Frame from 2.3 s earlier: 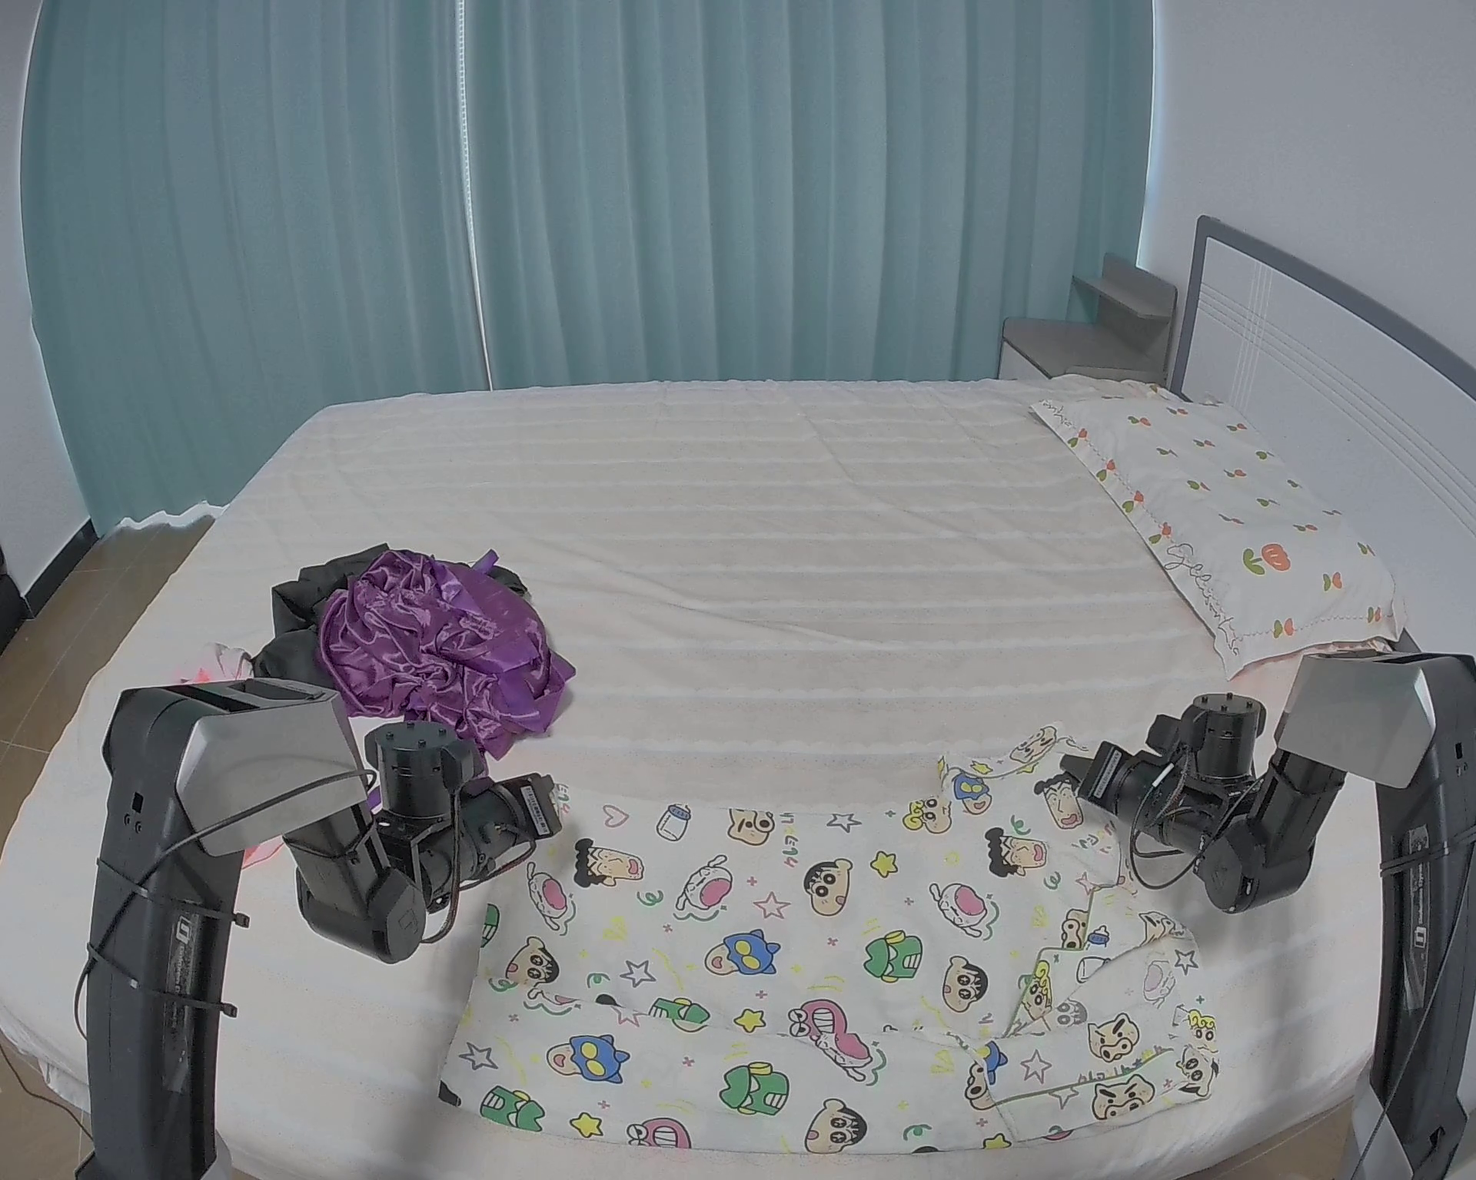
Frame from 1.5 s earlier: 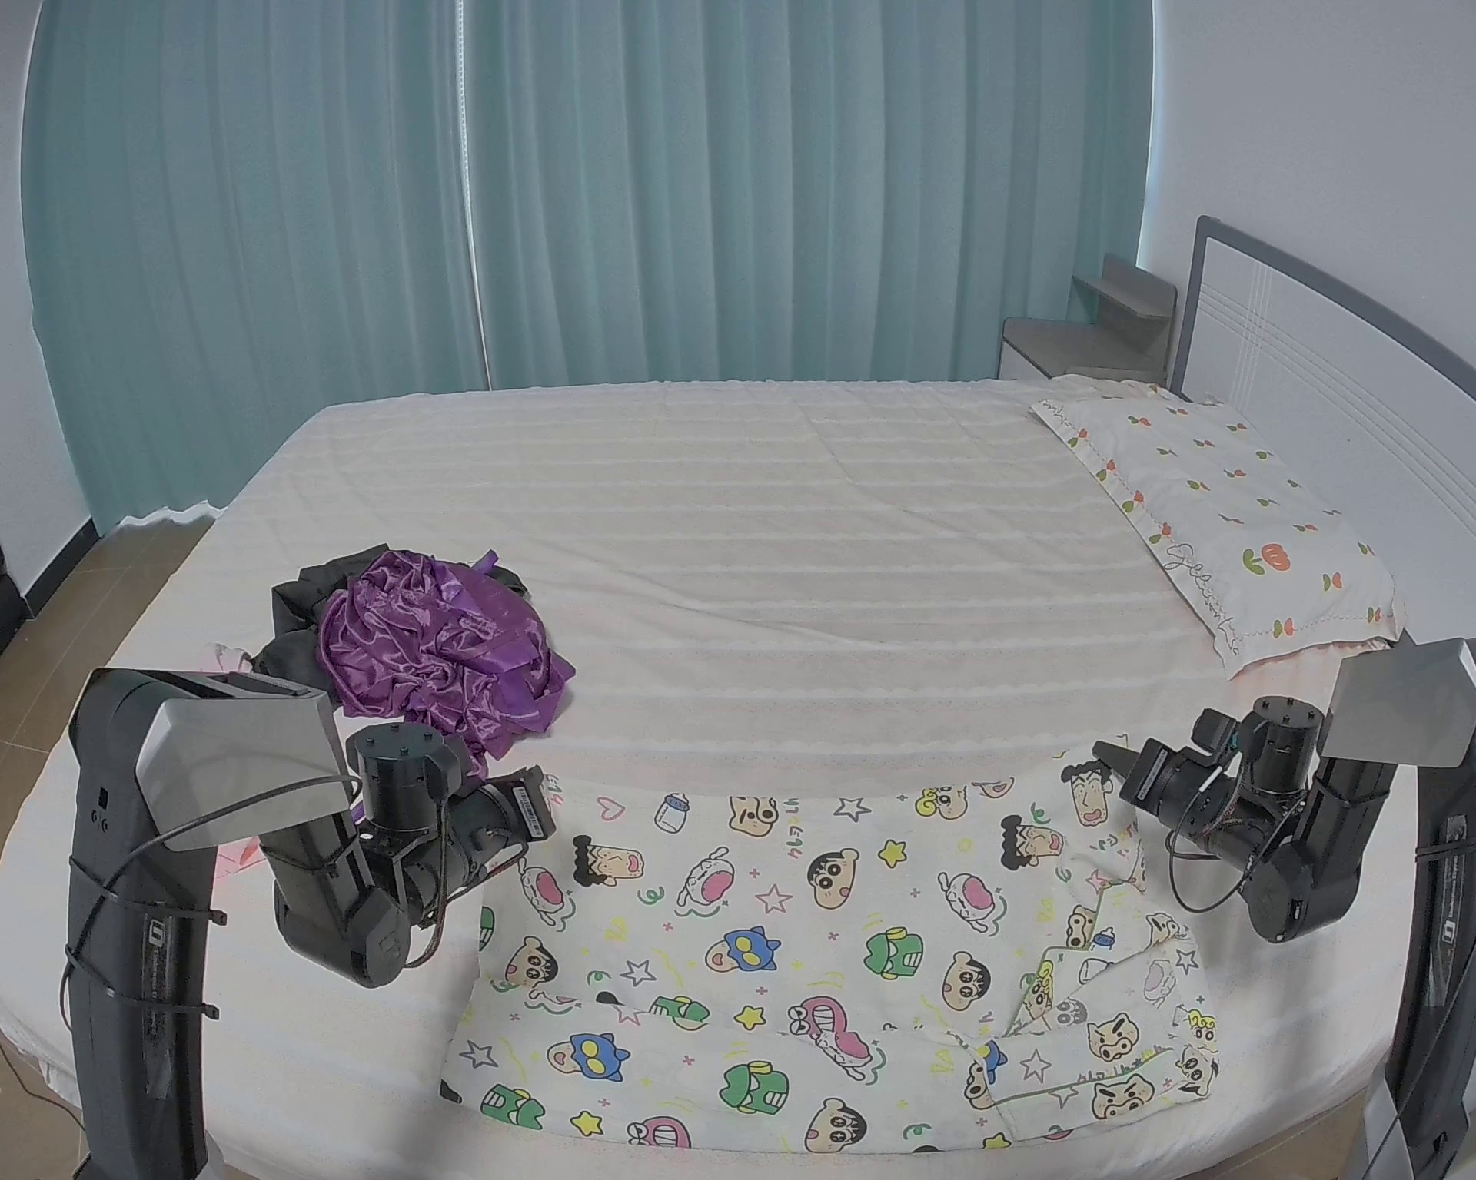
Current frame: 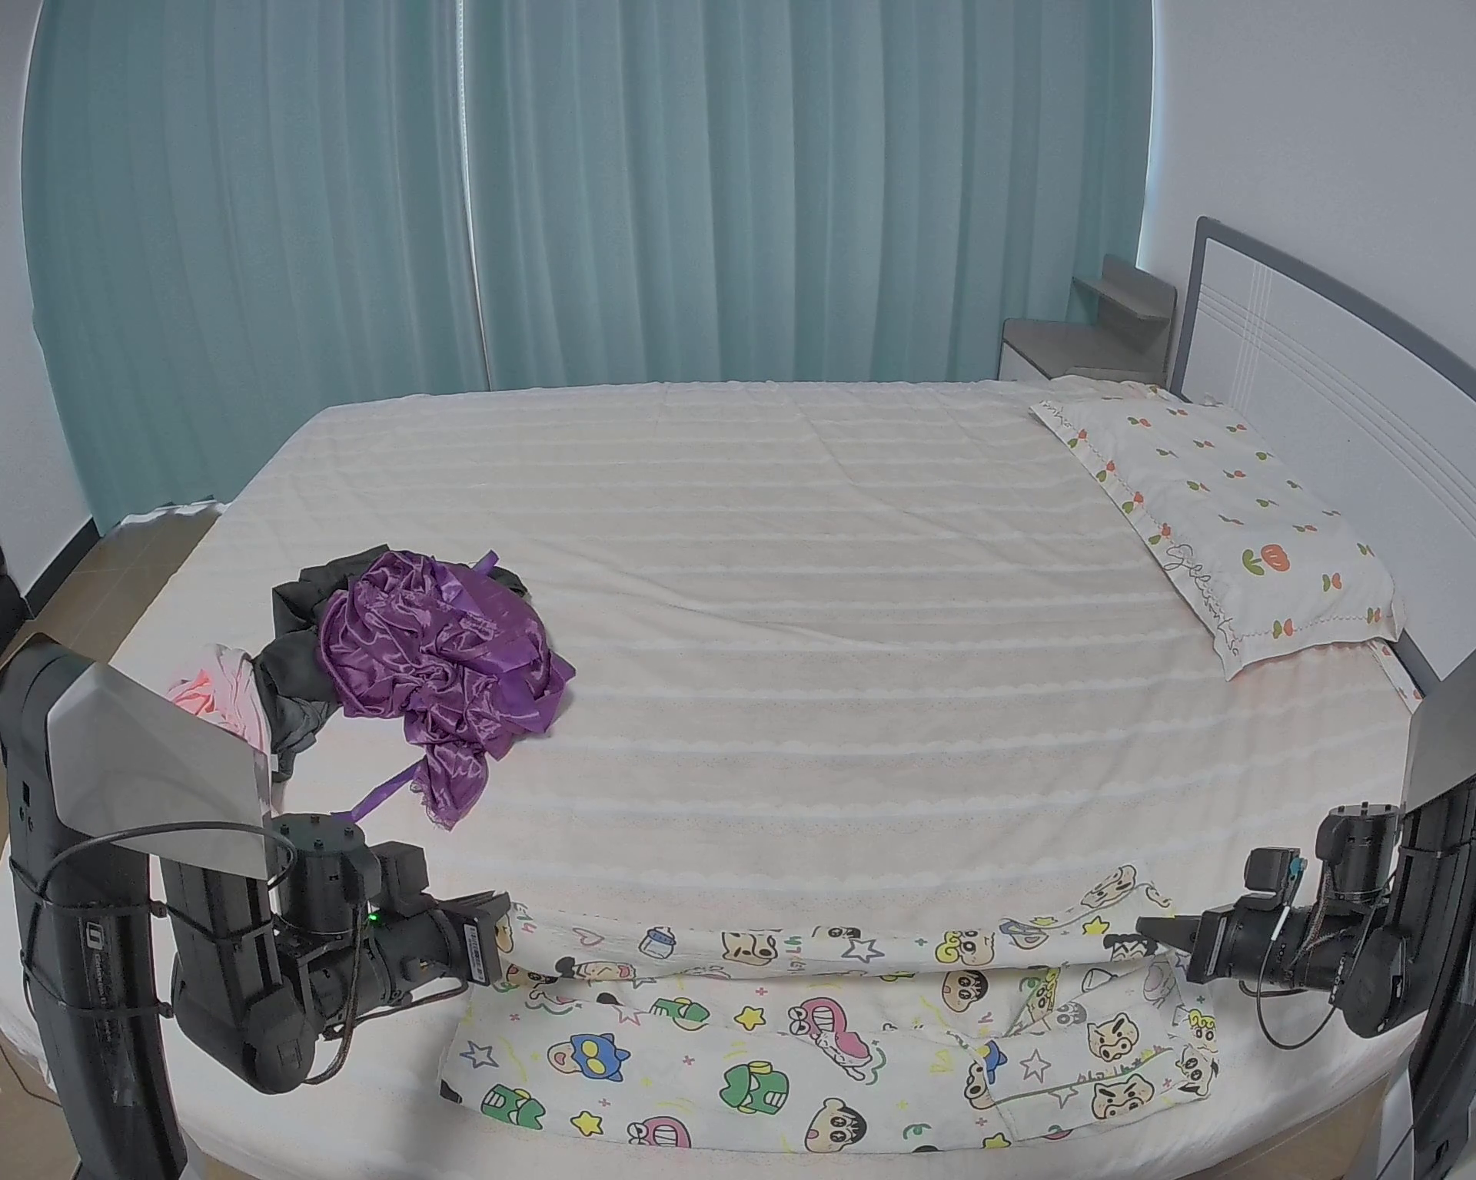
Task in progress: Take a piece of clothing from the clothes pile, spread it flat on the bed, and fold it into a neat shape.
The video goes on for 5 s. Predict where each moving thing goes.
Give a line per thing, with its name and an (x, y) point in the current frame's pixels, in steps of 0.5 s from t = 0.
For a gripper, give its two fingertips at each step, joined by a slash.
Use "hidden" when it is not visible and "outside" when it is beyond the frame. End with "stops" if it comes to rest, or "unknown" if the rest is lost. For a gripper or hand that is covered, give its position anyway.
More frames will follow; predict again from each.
robot's left gripper: (496, 900)/(500, 901) (493, 974)/(497, 976) (470, 995)/(535, 1021) (426, 974)/(513, 966) (449, 933)/(498, 865) (466, 931)/(516, 863) (467, 933)/(517, 866) stops
robot's right gripper: (1143, 924)/(1145, 924) (1144, 974)/(1146, 973) (1128, 1005)/(1159, 992) (1171, 962)/(1229, 947) (1161, 881)/(1204, 888) (1125, 909)/(1171, 906) (1124, 907)/(1130, 906) (1140, 893)/(1142, 893) (1131, 875)/(1181, 884) (1102, 876)/(1151, 887) (1072, 940)/(1135, 941)

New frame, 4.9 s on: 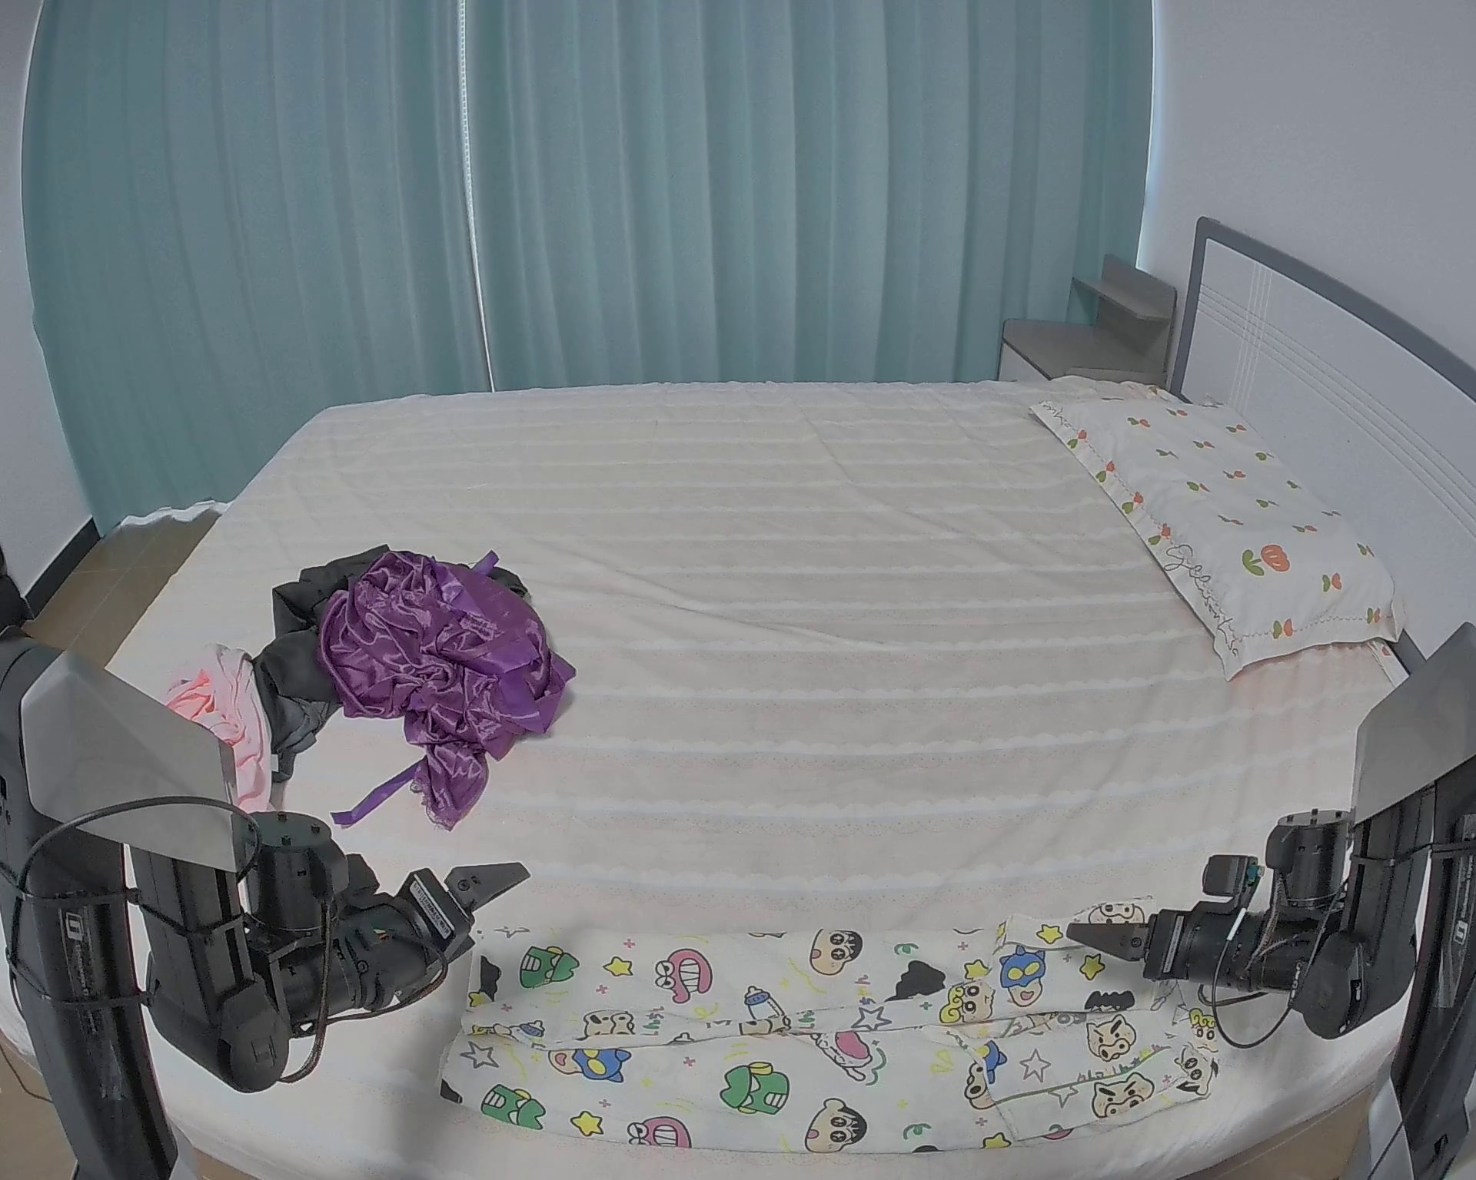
robot's left gripper: (470, 939)/(523, 873) (466, 931)/(524, 868) (482, 931)/(565, 896) (480, 951)/(567, 942) (475, 1004)/(568, 1023) (479, 1002)/(573, 1021) (515, 1018)/(520, 1019) (517, 946)/(521, 947) (508, 885)/(513, 887) (495, 916)/(500, 918) (482, 1006)/(487, 1008)
robot's right gripper: (1072, 931)/(1133, 934) (1085, 902)/(1142, 921) (1140, 850)/(1174, 895) (1150, 855)/(1177, 904) (1149, 858)/(1176, 908) stops

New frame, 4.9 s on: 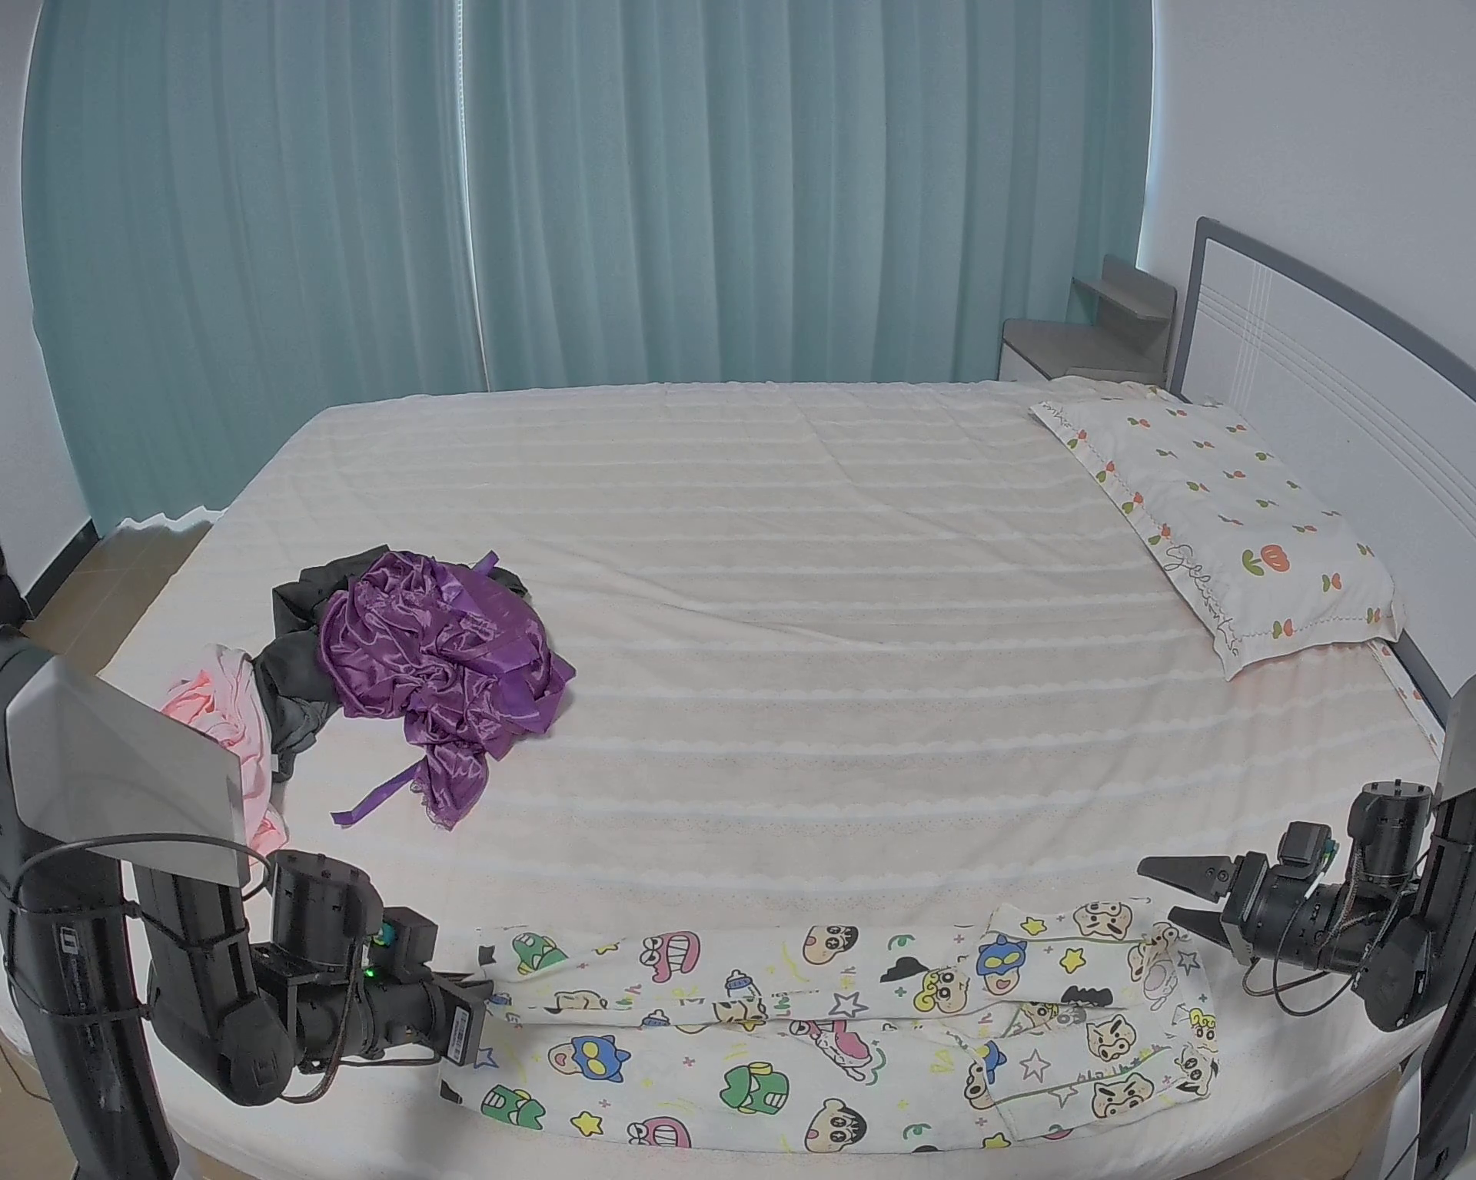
robot's left gripper: (482, 991)/(486, 993) (443, 1015)/(531, 1059) (465, 1015)/(547, 1012) (446, 1003)/(525, 994) stops
robot's right gripper: (1144, 866)/(1173, 912) (1143, 870)/(1175, 912) (1119, 946)/(1177, 961) (1084, 991)/(1146, 996) (1114, 1000)/(1117, 1000) (1133, 986)/(1135, 986) (1118, 981)/(1158, 985) (1096, 981)/(1158, 987) (1132, 987)/(1135, 987) (1161, 966)/(1164, 967) (1169, 972)/(1172, 973)

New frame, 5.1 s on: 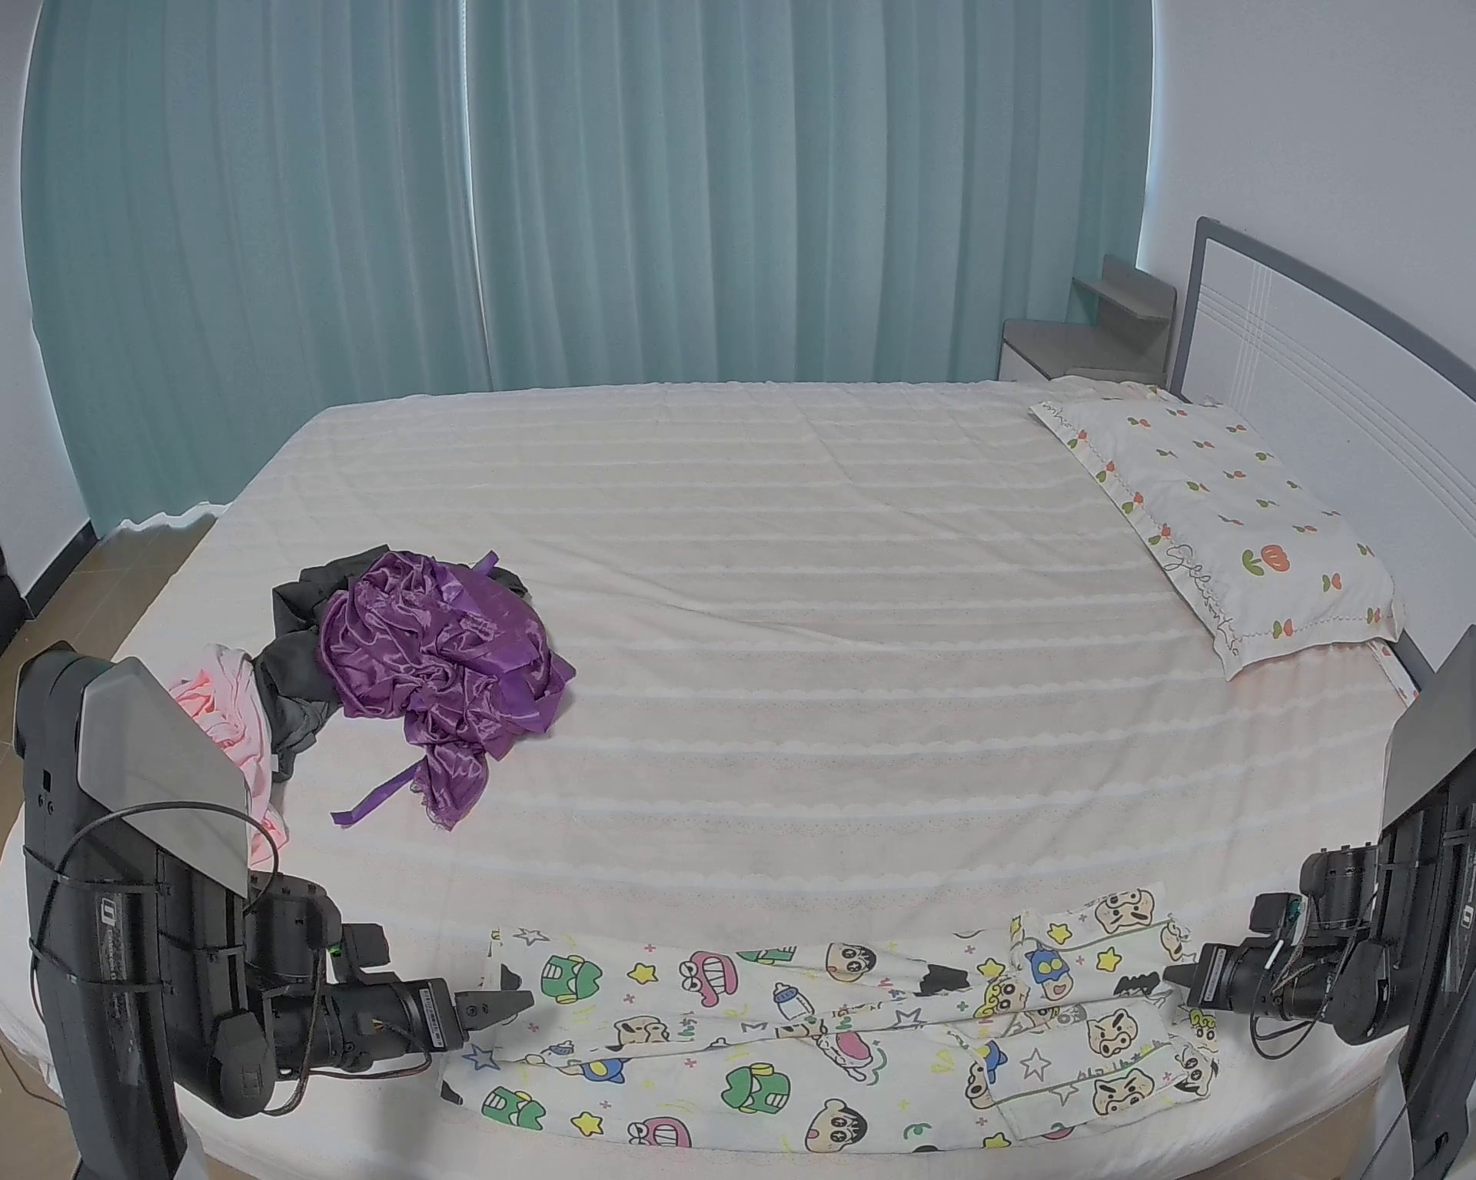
white cartoon-print shirt: (846, 1032) (846, 1032) (845, 1032) (841, 1029) (815, 1020) (716, 998) (560, 967) (515, 956) (516, 956) (557, 969) (573, 975)
robot's left gripper: (449, 1008)/(528, 1000) (455, 996)/(545, 998) (472, 1017)/(566, 1034) (522, 1026)/(528, 1027) (466, 964)/(472, 964) (352, 893)/(358, 892) (198, 820)/(202, 818) (176, 772)/(180, 770) (358, 811)/(365, 811) (587, 898)/(595, 900) (648, 941)/(677, 945)
robot's right gripper: (1167, 975)/(1173, 976) (1139, 956)/(1199, 975) (1142, 950)/(1201, 970) (1142, 949)/(1201, 969) (1153, 933)/(1209, 955) (1162, 930)/(1214, 955) (1160, 937)/(1212, 962) (1156, 942)/(1209, 966) (1155, 945)/(1208, 969) stops

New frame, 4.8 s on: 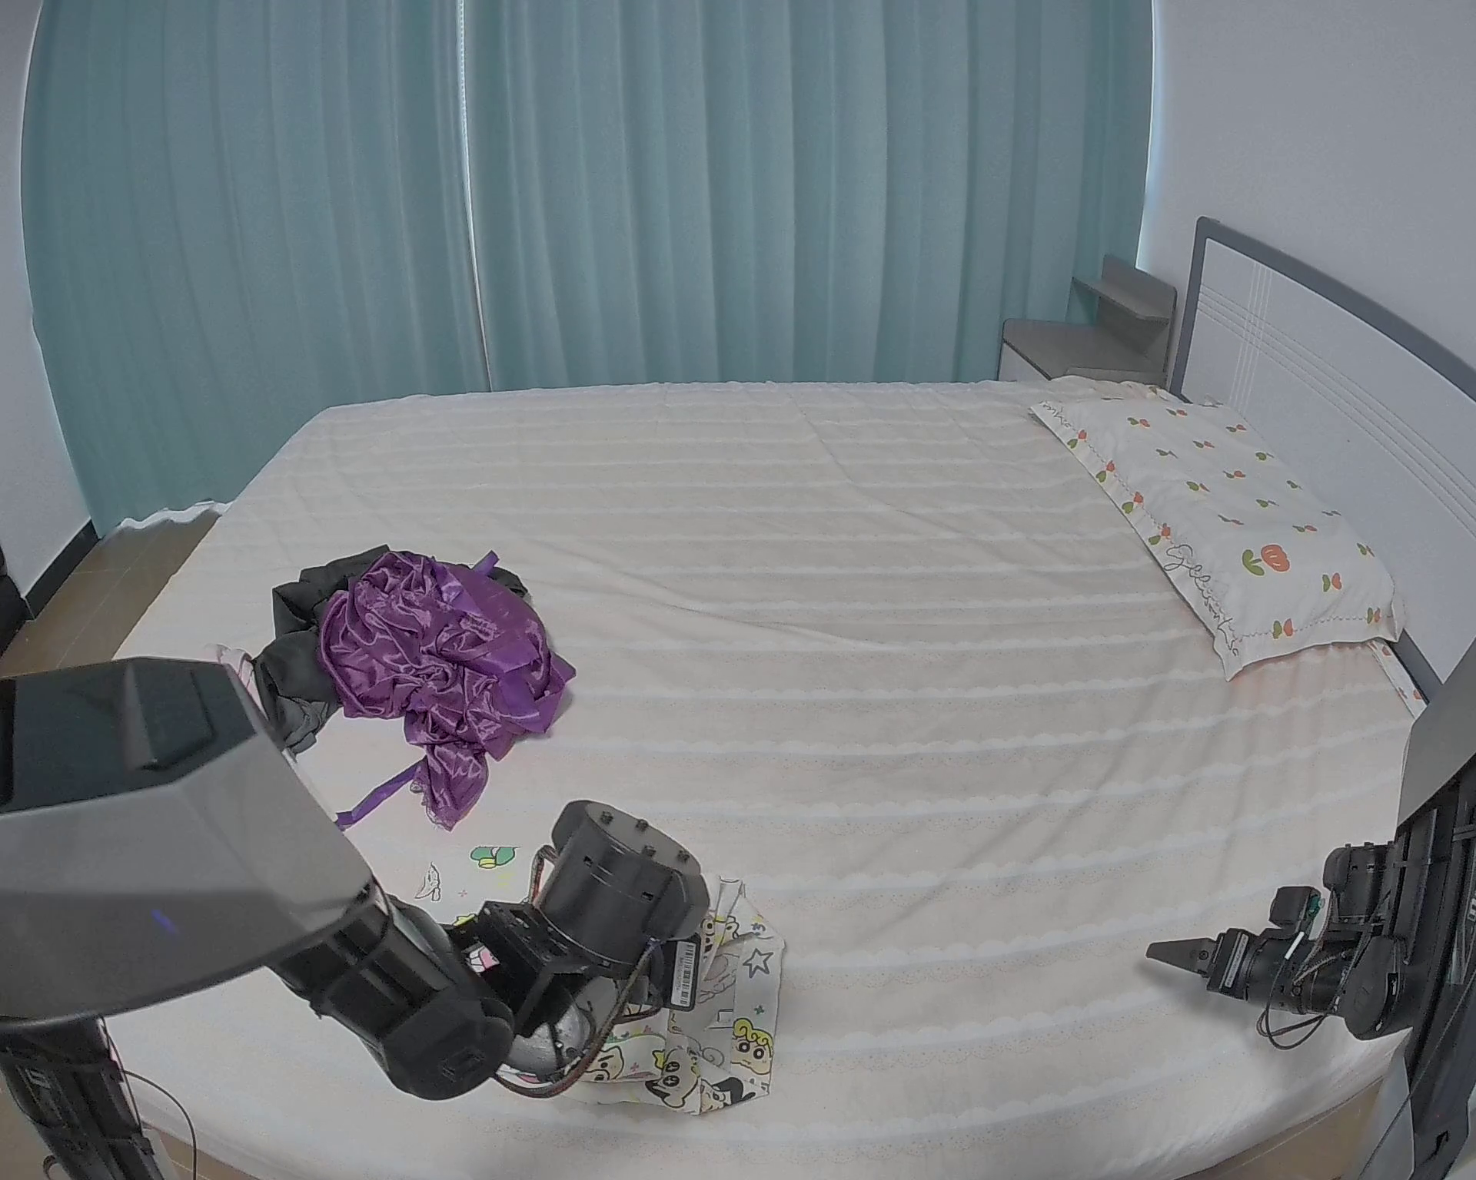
white cartoon-print shirt: (567, 975) (575, 973) (577, 968) (598, 955) (620, 943) (682, 946) (743, 950) (805, 954) stops
robot's left gripper: (643, 926)/(652, 928) (606, 948)/(736, 962) (586, 953)/(723, 948) (573, 964)/(697, 956) (525, 943)/(633, 921) (512, 941)/(611, 914) (533, 948)/(621, 914) (545, 974)/(628, 936) stops
robot's right gripper: (1152, 952)/(1206, 973) (1151, 955)/(1206, 975) (1150, 956)/(1206, 975) (1144, 958)/(1200, 976) (1142, 949)/(1197, 966) (1076, 917)/(1136, 936) (938, 987)/(1011, 986) (882, 1030)/(962, 1020) (868, 1025)/(933, 1017) (932, 1032)/(936, 1031) (976, 1022)/(980, 1021)

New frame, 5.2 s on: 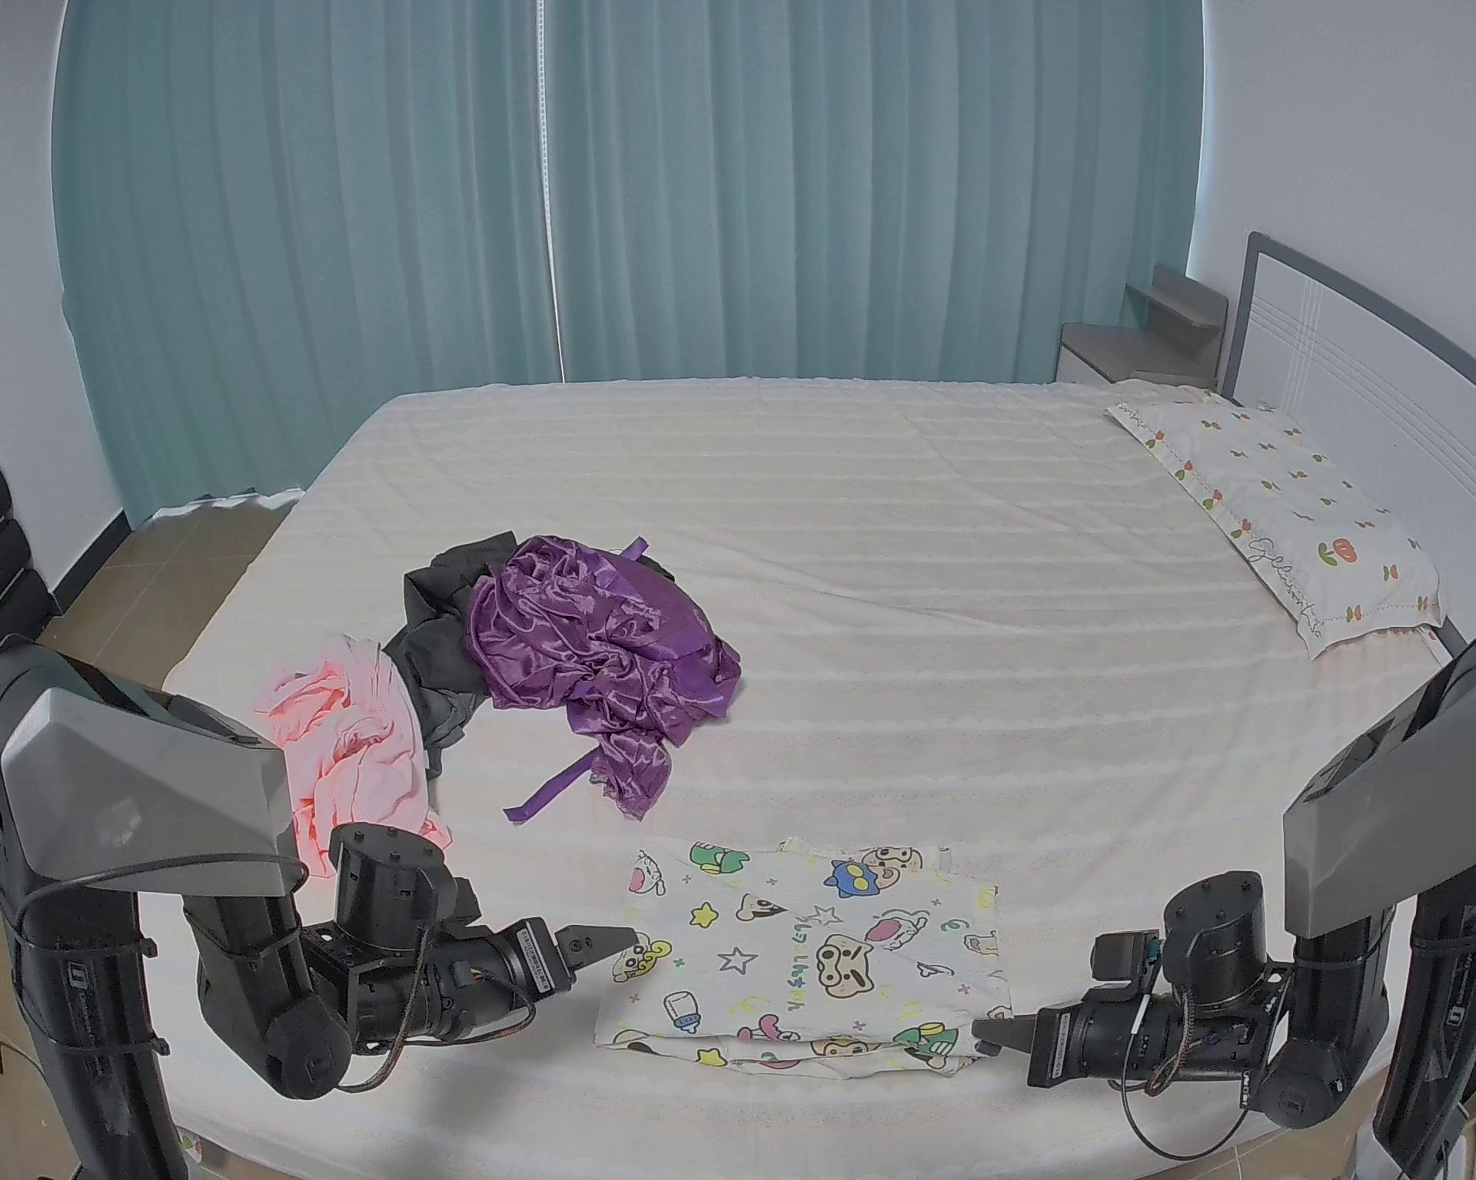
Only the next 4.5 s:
robot's right gripper: (980, 1025)/(984, 1024) (976, 1046)/(995, 1042) (963, 943)/(1044, 927) (930, 857)/(998, 867) (935, 883)/(991, 890) (964, 877)/(967, 877) (987, 833)/(990, 834) (997, 829)/(1000, 830) (1005, 830)/(1008, 831) (978, 826)/(1044, 851)

